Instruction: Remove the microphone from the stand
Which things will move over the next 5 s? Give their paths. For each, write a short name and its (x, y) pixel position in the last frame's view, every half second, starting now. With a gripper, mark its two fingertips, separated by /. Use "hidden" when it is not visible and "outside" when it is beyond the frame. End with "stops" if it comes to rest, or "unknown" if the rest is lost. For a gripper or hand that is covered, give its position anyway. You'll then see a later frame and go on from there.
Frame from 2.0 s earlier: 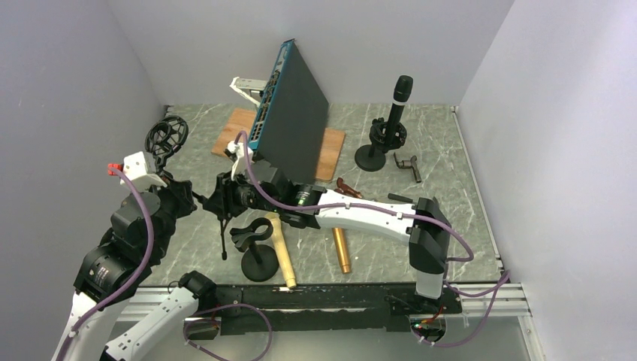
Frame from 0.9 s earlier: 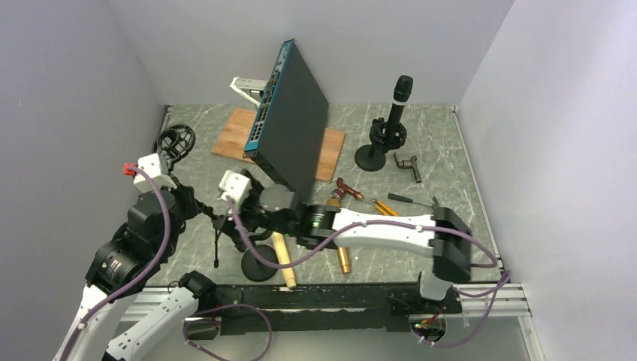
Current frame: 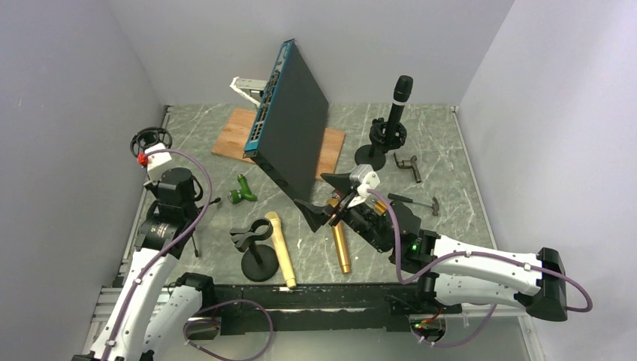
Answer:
black handheld microphone: (397, 110) (397, 110) (397, 110) (397, 110) (397, 110) (397, 110) (397, 110) (397, 110) (397, 109) (400, 105) (406, 95)
black tripod stand with shock mount: (173, 188) (176, 195) (184, 202) stops
robot's left gripper: (168, 183)/(169, 182) (162, 192)/(179, 181) (152, 187)/(172, 173) (168, 174)/(187, 165) (213, 142)/(231, 142) (254, 119)/(269, 122) (251, 131)/(266, 139) (266, 136)/(280, 146) stops
robot's right gripper: (295, 199)/(320, 175) (291, 202)/(315, 178) (293, 201)/(317, 176) (294, 203)/(319, 180) (305, 201)/(333, 185) (349, 175)/(380, 172) (394, 131)/(424, 140) (390, 106)/(418, 113) (389, 109)/(406, 112) (390, 103)/(401, 105) (398, 90)/(410, 91)

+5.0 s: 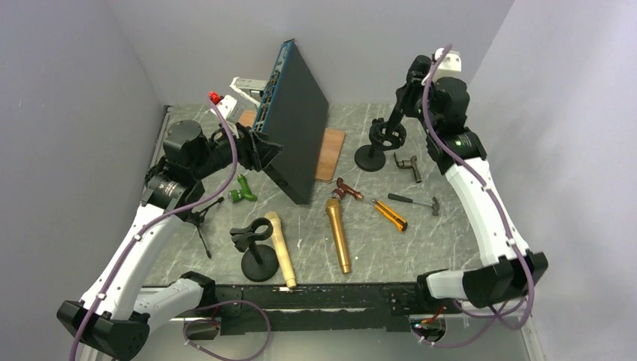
black handheld microphone: (406, 94) (395, 127) (326, 182) (315, 227) (314, 236) (314, 240) stops
robot's right gripper: (399, 91)/(411, 92) (386, 126)/(396, 125) (318, 178)/(326, 175) (307, 222)/(314, 220) (306, 231)/(314, 229) (310, 235)/(318, 233) (305, 228)/(321, 225) (321, 175)/(348, 169) (387, 143)/(415, 151) (389, 125)/(414, 135) (376, 103)/(388, 107)

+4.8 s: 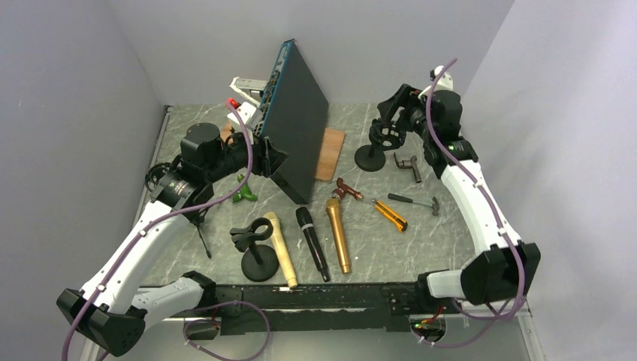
robot's right gripper: (380, 105)/(400, 111) (368, 110)/(372, 112) (369, 114)/(372, 115) (369, 113)/(374, 114) (375, 100)/(392, 101) (364, 121)/(383, 118) (371, 122)/(384, 119) (372, 122)/(382, 120) (372, 129)/(382, 127) (372, 127)/(382, 125) (363, 126)/(388, 120)

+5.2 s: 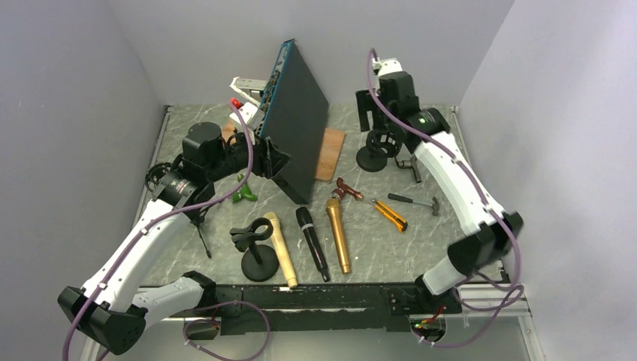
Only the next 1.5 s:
robot's left gripper: (278, 147)/(291, 157) (262, 144)/(277, 153) (218, 138)/(240, 149) (190, 161)/(215, 173)
robot's right gripper: (366, 119)/(395, 113) (384, 125)/(418, 121) (413, 126)/(450, 127) (447, 144)/(482, 153)

